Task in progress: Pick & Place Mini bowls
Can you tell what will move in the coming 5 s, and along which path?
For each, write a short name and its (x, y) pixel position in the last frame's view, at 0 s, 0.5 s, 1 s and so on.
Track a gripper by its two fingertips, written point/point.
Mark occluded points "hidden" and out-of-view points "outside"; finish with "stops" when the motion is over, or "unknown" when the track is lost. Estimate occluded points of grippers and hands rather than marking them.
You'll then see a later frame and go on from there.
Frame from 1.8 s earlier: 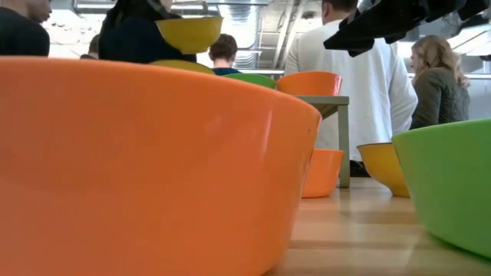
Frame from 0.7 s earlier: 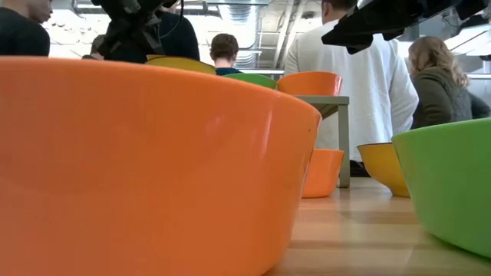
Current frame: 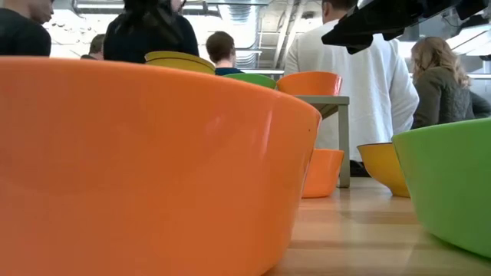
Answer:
orange bowl: (308, 173) (308, 173) (308, 173) (308, 173) (307, 172) (309, 123) (313, 62) (321, 10) (330, 21) (317, 56) (313, 68)
robot's left gripper: (178, 38)/(183, 33) outside outside (176, 25)/(171, 18) (177, 17)/(172, 8) (177, 17)/(172, 8) (177, 17)/(172, 8) (177, 17)/(172, 9) (175, 23)/(170, 15) (181, 11)/(176, 1) (181, 11)/(176, 1)
robot's right gripper: (334, 31)/(323, 40) (329, 19)/(319, 31) (312, 44)/(300, 57) (295, 138)/(285, 140) (299, 172)/(295, 171) (322, 115)/(321, 115) (328, 8)/(327, 9) outside (335, 8)/(335, 8) (317, 54)/(317, 54) (313, 67)/(313, 67)

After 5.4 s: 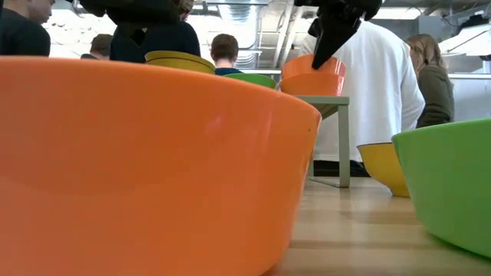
green bowl: (457, 185) (457, 185) (457, 185) (457, 185) (457, 185) (457, 185) (457, 185) (450, 174) (419, 118) (388, 62) (314, 22)
robot's left gripper: (181, 11)/(176, 1) (181, 11)/(176, 1) (180, 11)/(176, 1) (181, 10)/(177, 0) (182, 8)/outside (182, 8)/outside (182, 8)/outside (182, 8)/outside (183, 5)/outside stops
robot's right gripper: (313, 68)/(313, 68) (307, 55)/(306, 56) outside/(327, 2) (396, 9)/(387, 20) (466, 115)/(449, 124) (437, 125)/(422, 132) (434, 138)/(421, 144) (430, 146)/(417, 151) (450, 182)/(439, 184) (426, 102)/(425, 103) (272, 17)/(271, 17)

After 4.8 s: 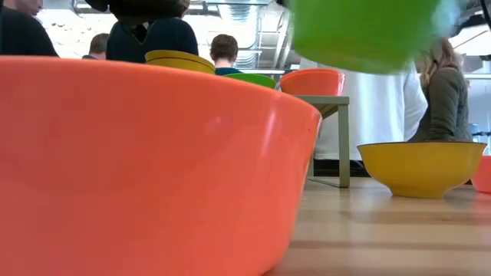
orange bowl: (312, 82) (312, 82) (312, 82) (312, 82) (312, 82) (312, 82) (314, 82) (323, 83) stops
green bowl: (370, 29) (250, 17) (252, 46) (252, 64) (250, 71) (249, 79) (249, 79) (251, 76) (250, 65) (251, 67) (252, 72)
orange bowl: (311, 85) (311, 85) (311, 85) (311, 85) (311, 85) (311, 85) (314, 85) (322, 86) stops
robot's right gripper: (319, 42)/(319, 42) (251, 18)/(251, 19) (254, 45)/(254, 45) (249, 65)/(249, 65) (249, 69)/(249, 69) (248, 66)/(247, 68) (247, 76)/(247, 77) (246, 79)/(246, 79) (245, 60)/(245, 60) (249, 64)/(249, 65) (247, 63)/(246, 66)

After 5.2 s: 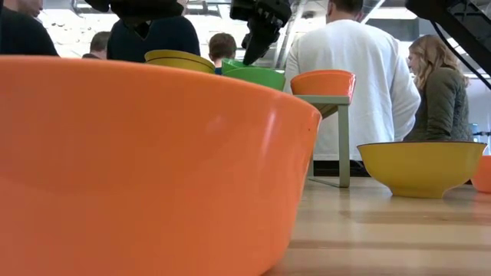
robot's left gripper: (184, 2)/outside (185, 2)/outside (184, 2)/outside (185, 2)/outside outside outside outside (207, 14)/(206, 5) (212, 22)/(212, 14) (212, 20)/(212, 13) (213, 18)/(213, 10)
robot's right gripper: (246, 63)/(245, 66) (244, 72)/(244, 72) (247, 76)/(247, 77) (241, 63)/(239, 66) (273, 0)/(271, 4) outside (406, 55)/(397, 61) (436, 122)/(428, 125) (443, 140)/(436, 142) (453, 139)/(446, 142) (459, 153)/(451, 154)

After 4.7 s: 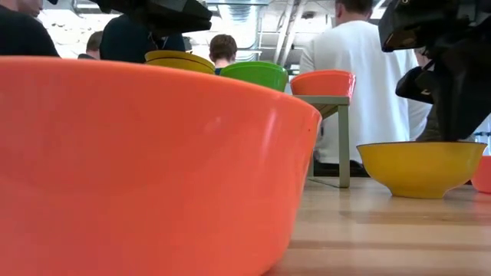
yellow bowl: (421, 168) (427, 164) (423, 165) (419, 168) (406, 152) (387, 125) (316, 98) (291, 94) (280, 95) (270, 97) (260, 102)
robot's left gripper: (212, 19)/(213, 11) (214, 15)/(215, 6) (215, 11)/(216, 2) (216, 8)/outside (217, 6)/outside outside outside outside (269, 58)/(255, 38) (261, 61)/(253, 53) (246, 44)/(245, 43)
robot's right gripper: (456, 139)/(449, 141) (463, 170)/(454, 170) (454, 168)/(447, 168) (445, 152)/(437, 152) (443, 166)/(436, 165) (427, 122)/(425, 123) (334, 73)/(334, 74) (320, 89)/(319, 90) (315, 81)/(313, 83) (294, 70)/(290, 73) (287, 62)/(281, 69)

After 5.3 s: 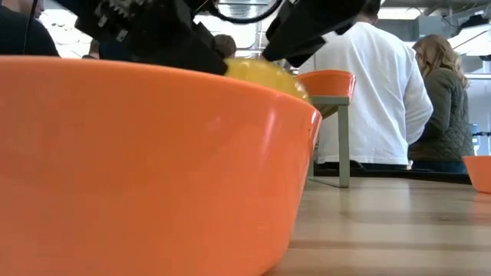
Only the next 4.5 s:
yellow bowl: (254, 105) (222, 39) (186, 2) (186, 37) (178, 53) (177, 56) stops
robot's left gripper: (231, 61)/(230, 60) outside outside (189, 14)/(189, 14) (180, 34)/(180, 34) (179, 36)/(178, 36) (186, 32)/(185, 30) outside outside (199, 16)/(190, 7)
robot's right gripper: (274, 49)/(268, 57) outside/(313, 9) (359, 70)/(355, 74) (354, 90)/(351, 93) (354, 90)/(351, 93) (354, 89)/(351, 93) (347, 85)/(345, 88) (333, 73)/(332, 78) (312, 68)/(309, 75) (258, 68)/(256, 78)

